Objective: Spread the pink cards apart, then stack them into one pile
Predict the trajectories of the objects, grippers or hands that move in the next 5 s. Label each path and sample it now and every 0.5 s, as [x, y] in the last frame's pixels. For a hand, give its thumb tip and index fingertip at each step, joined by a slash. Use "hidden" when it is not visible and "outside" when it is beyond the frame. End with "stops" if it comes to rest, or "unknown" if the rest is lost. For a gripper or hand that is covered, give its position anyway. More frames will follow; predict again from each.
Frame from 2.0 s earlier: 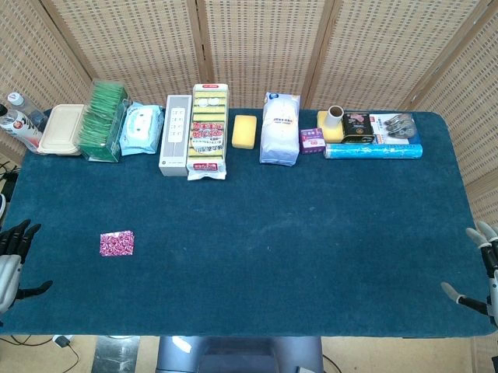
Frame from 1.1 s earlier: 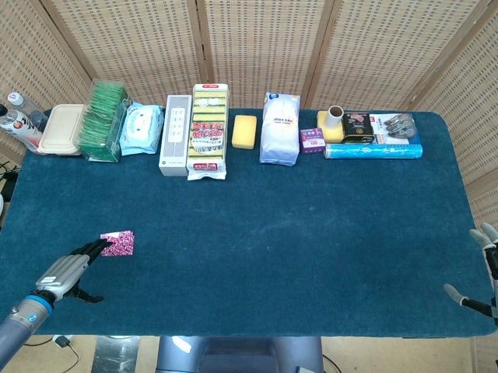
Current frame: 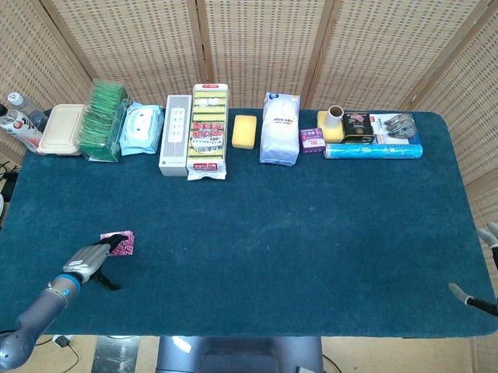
pink patterned card: [117, 243] [123, 241] [137, 239] [142, 239] [142, 239] [142, 239] [143, 239] [147, 239] [163, 241] stops
pink patterned card: [117, 244] [122, 242] [136, 240] [140, 241] stops
left robot hand: [121, 288]/[128, 238] [132, 288]/[140, 238] [146, 288]/[155, 238] [155, 288]/[167, 238] [148, 286]/[161, 235] [130, 285]/[149, 235] [120, 291]/[139, 241] [127, 291]/[147, 243] [141, 293]/[163, 245] [157, 295]/[180, 247] [162, 292]/[184, 244]

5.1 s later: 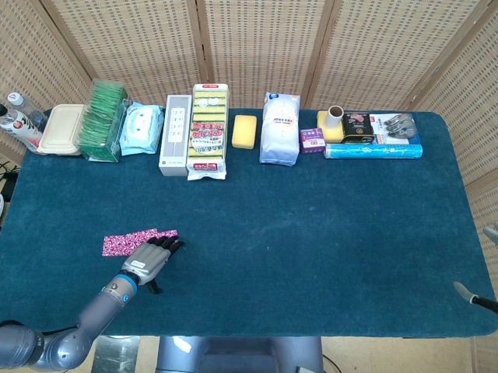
pink patterned card: [163, 241] [164, 242] [173, 247] [188, 257] [195, 265] stops
pink patterned card: [142, 241] [142, 242] [145, 244] [146, 246] [146, 246] [146, 246] [149, 244] [159, 239] [166, 235] stops
left robot hand: [162, 291]/[184, 243] [154, 289]/[174, 241] [161, 296]/[184, 248] [172, 305]/[198, 257] [168, 306]/[195, 258] [145, 297]/[168, 248] [133, 298]/[154, 248] [144, 294]/[165, 246] [153, 286]/[172, 239] [149, 276]/[167, 225] [111, 262]/[116, 213]

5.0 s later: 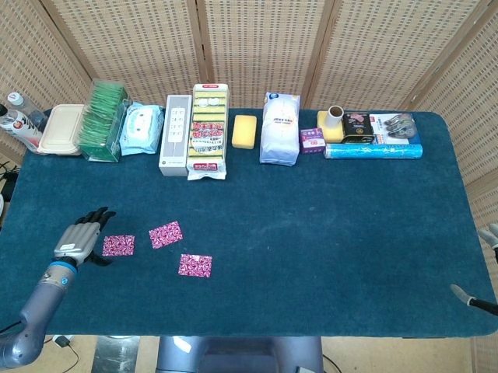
pink patterned card: [118, 246] [118, 246] [118, 246] [118, 246] [118, 246] [120, 246] [152, 250] [185, 258] [197, 266] stops
left robot hand: [111, 262]/[116, 213] [112, 261]/[115, 223] [117, 260]/[120, 226] [121, 260]/[124, 230] [121, 259]/[122, 235] [121, 259]/[123, 235] [152, 264]/[156, 239] [183, 271]/[189, 245] [194, 279]/[200, 253] stops

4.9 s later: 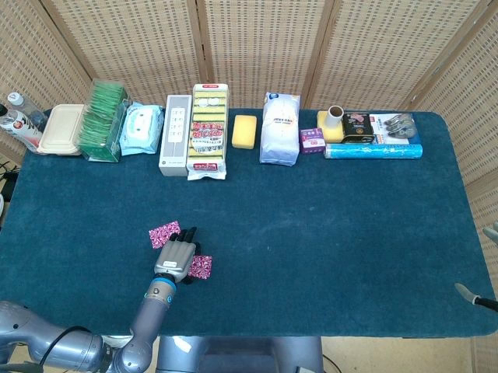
left robot hand: [192, 280]/[198, 253] [194, 280]/[198, 251] [187, 270]/[189, 241] [162, 254]/[160, 225] [161, 250]/[158, 223] stops

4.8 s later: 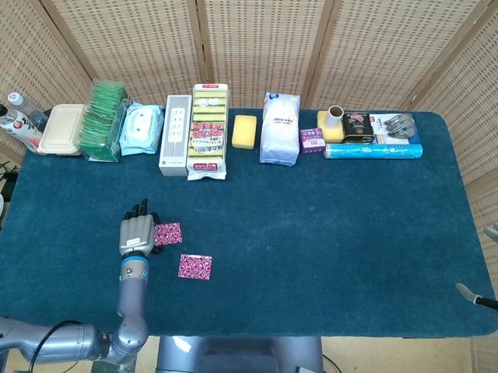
pink patterned card: [166, 234] [165, 235] [172, 236] [187, 246] [190, 256] [193, 264] stops
left robot hand: [163, 248]/[160, 223] [162, 249]/[160, 223] [167, 249]/[166, 225] [179, 260]/[182, 235] [182, 268]/[185, 244] [184, 275]/[188, 251] [185, 277]/[189, 253] [186, 278]/[189, 253] [185, 279]/[189, 250] [173, 277]/[180, 237] [129, 277]/[130, 221]

